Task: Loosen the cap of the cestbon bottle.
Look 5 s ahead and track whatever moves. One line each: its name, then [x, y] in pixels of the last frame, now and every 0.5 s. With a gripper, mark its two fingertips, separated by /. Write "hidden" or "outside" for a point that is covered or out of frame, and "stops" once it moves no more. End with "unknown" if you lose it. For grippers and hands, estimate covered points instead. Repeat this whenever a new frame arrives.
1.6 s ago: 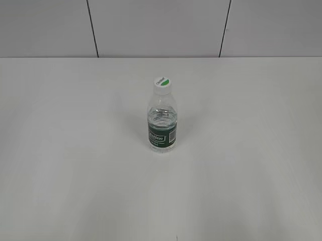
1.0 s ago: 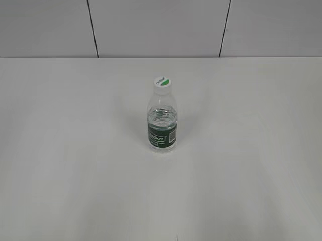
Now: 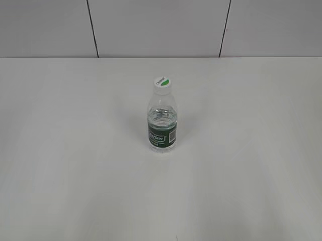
robot's left gripper: outside outside outside outside outside outside [47, 53]/[57, 56] [93, 116]/[98, 121] [110, 126]/[113, 134] [115, 123]/[122, 135] [141, 120]/[149, 136]

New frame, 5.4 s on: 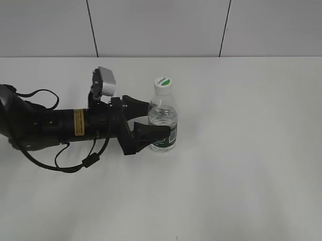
clear Cestbon water bottle: [163, 118] [167, 120] [171, 123] stops
robot's left gripper: [161, 113]/[169, 129] [177, 119]/[184, 137] [185, 127]/[190, 144] [185, 128]/[190, 146] [185, 128]/[190, 146] [186, 131]/[189, 144] stops
robot's right gripper: outside outside outside outside outside outside outside outside outside outside [272, 50]/[302, 55]

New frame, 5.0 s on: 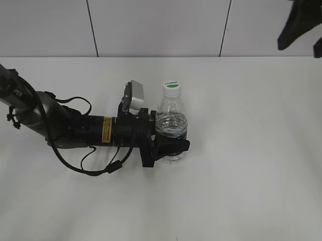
robot's right gripper: [280, 50]/[311, 55] [204, 57]/[232, 61] [174, 68]/[200, 74] [172, 78]/[198, 83] [162, 91]/[189, 95] [165, 98]/[191, 101] [165, 97]/[190, 100] [167, 98]/[188, 99] [164, 102]/[184, 103] [167, 96]/[185, 96] [167, 94]/[184, 94]

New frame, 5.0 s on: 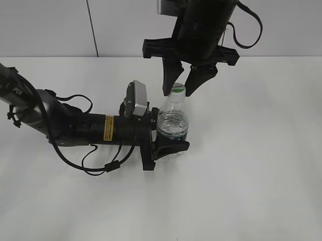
robot's left gripper: [186, 130]/[189, 145] [186, 130]/[189, 146] [186, 131]/[189, 146] [186, 131]/[189, 147] [186, 131]/[189, 147] [187, 132]/[189, 147] [187, 132]/[189, 147] [187, 132]/[189, 148] [187, 133]/[189, 149] [187, 133]/[189, 150] [188, 136]/[189, 153]
robot's right gripper: [167, 94]/[184, 94] [167, 94]/[183, 93] [169, 95]/[182, 92] [170, 98]/[179, 90] [173, 99]/[176, 88] [177, 99]/[175, 87] [180, 99]/[175, 87] [181, 99]/[175, 86] [183, 100]/[176, 85] [180, 99]/[176, 83] [178, 85]/[180, 68]

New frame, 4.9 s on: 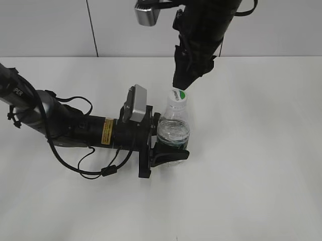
robot's right gripper: [179, 88]/[179, 72] [171, 76]/[187, 67] [168, 72]/[191, 72] [166, 83]/[188, 84] [163, 92]/[185, 93] [163, 93]/[184, 95] [166, 94]/[181, 94] [168, 98]/[179, 91] [169, 99]/[175, 89] [174, 99]/[174, 88] [174, 99]/[173, 87]

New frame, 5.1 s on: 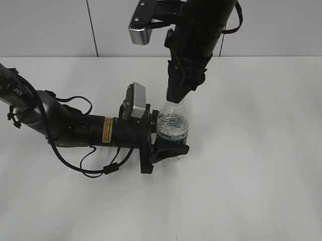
robot's right gripper: [174, 99]/[174, 87] [174, 101]/[174, 84] [172, 97]/[175, 78] [166, 87]/[179, 73] [162, 80]/[188, 78] [165, 78]/[192, 78] [161, 90]/[188, 90] [165, 92]/[184, 92] [166, 92]/[182, 91] [168, 95]/[180, 89] [171, 97]/[176, 86]

